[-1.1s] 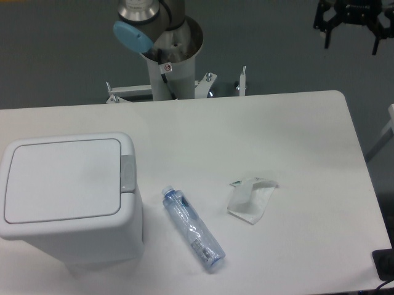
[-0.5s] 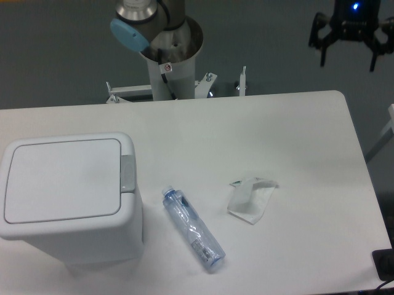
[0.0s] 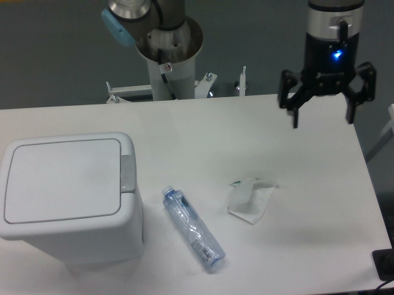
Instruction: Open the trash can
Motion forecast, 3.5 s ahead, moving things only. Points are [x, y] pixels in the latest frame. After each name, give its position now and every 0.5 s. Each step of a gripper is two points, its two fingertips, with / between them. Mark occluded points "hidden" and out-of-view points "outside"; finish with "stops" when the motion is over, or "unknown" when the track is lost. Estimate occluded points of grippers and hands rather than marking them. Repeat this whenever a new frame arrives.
white trash can lid: [63, 180] [63, 180] [63, 180] [63, 180] [63, 180] [63, 180] [53, 176] [17, 162]
gripper: [350, 122]/[298, 126] [288, 150]/[240, 156] [238, 170]/[194, 175] [196, 174]/[151, 174] [186, 177]/[141, 177] [182, 179]/[137, 178] stops

